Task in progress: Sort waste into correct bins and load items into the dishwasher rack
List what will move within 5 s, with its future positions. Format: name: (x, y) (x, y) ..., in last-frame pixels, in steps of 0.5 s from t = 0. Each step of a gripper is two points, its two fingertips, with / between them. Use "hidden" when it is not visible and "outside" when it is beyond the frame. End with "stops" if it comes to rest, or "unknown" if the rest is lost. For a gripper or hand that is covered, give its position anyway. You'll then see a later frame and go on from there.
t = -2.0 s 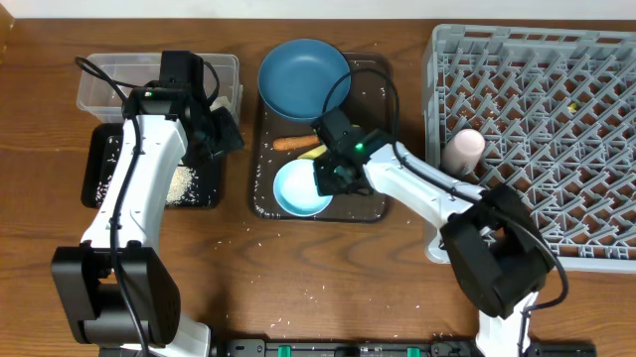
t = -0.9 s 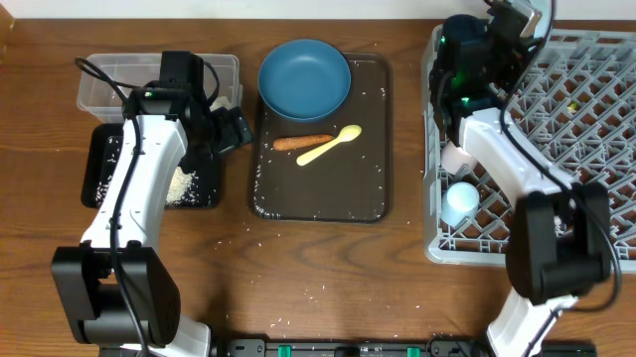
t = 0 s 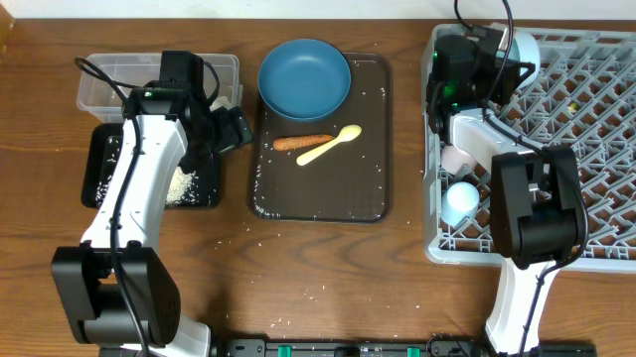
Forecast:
light blue bowl: (521, 58) (491, 83) (488, 95) (488, 95) (488, 95) (488, 95) (488, 95) (488, 95) hidden hidden hidden
yellow spoon: (330, 145) (330, 145) (330, 145) (330, 145) (330, 145) (330, 145) (335, 149) (340, 153) (382, 143) (435, 132) (456, 109)
robot's right gripper: (533, 67)/(533, 67) (472, 67)/(506, 67) (442, 53)/(487, 48) (338, 109)/(378, 109) (344, 131)/(370, 142) (341, 126)/(363, 138) (341, 124)/(358, 134) (346, 128)/(350, 130) (350, 142)/(350, 142) (410, 98)/(410, 98) (446, 55)/(446, 55)

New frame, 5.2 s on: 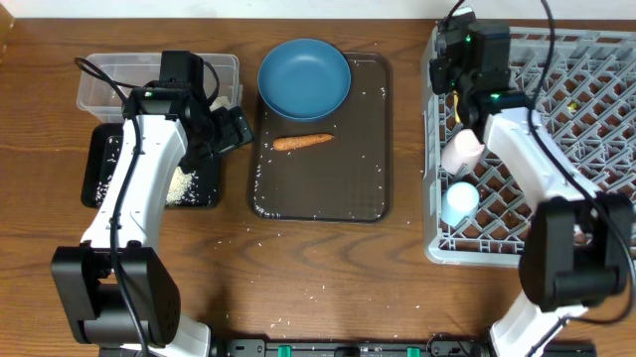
yellow spoon: (455, 97) hidden hidden (438, 87) stops
dark blue plate: (304, 79) (304, 79) (304, 79) (304, 79) (306, 81) (309, 91) (358, 83) (484, 36) hidden hidden hidden
robot's right gripper: (446, 52)/(446, 52) (433, 51)/(474, 47) (363, 54)/(405, 47) (332, 82)/(357, 88) (338, 96)/(353, 103) (344, 108)/(344, 108) (370, 98)/(370, 98) (533, 29)/(533, 29) outside outside outside

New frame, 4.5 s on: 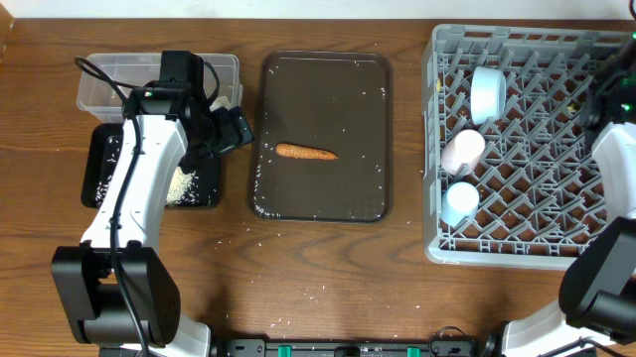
dark blue plate: hidden hidden (603, 89) (568, 103) stops
orange carrot: (306, 152) (306, 152) (306, 152) (306, 152) (306, 152) (306, 152) (306, 152) (306, 152) (303, 159) (297, 170) (213, 158)
robot's left gripper: (206, 158)/(247, 138) (206, 158)/(247, 138) (206, 158)/(247, 138) (206, 158)/(247, 138) (206, 158)/(247, 138) (206, 157)/(247, 138) (242, 138)/(269, 117) (285, 151)/(306, 128) (293, 163)/(303, 153) (290, 167)/(297, 162) (205, 155)/(211, 148)
robot's right gripper: outside outside (591, 57)/(628, 42) (533, 54)/(576, 38) (414, 60)/(460, 40) (349, 108)/(388, 89) (412, 98)/(454, 94) (428, 112)/(470, 114) (427, 115)/(470, 117) stops

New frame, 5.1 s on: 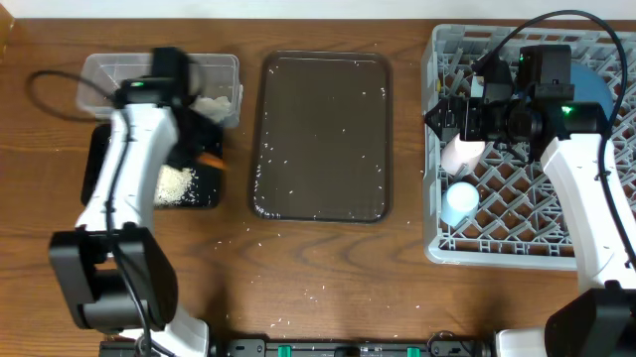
orange carrot: (196, 156) (170, 181) stops
robot's left gripper: (184, 157)/(189, 150) (161, 187)/(165, 177) (149, 179)/(163, 158) (122, 153)/(149, 110) (123, 153)/(151, 109) (124, 153)/(151, 109) (124, 154)/(151, 109) (124, 154)/(151, 109) (124, 154)/(151, 109) (123, 154)/(151, 110) (155, 92)/(205, 79)
robot's right gripper: (427, 118)/(470, 119) (427, 118)/(470, 119) (427, 117)/(470, 117) (476, 119)/(539, 106) (506, 169)/(583, 153) (502, 165)/(574, 160) (463, 197)/(519, 189) (453, 207)/(506, 199) stops

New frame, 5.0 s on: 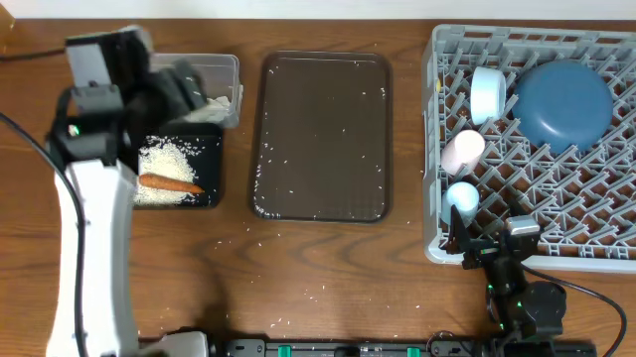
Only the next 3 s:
robot's left gripper: (155, 92)/(205, 79) (153, 121)/(209, 117) (157, 194)/(207, 186) (166, 206)/(214, 198) stops

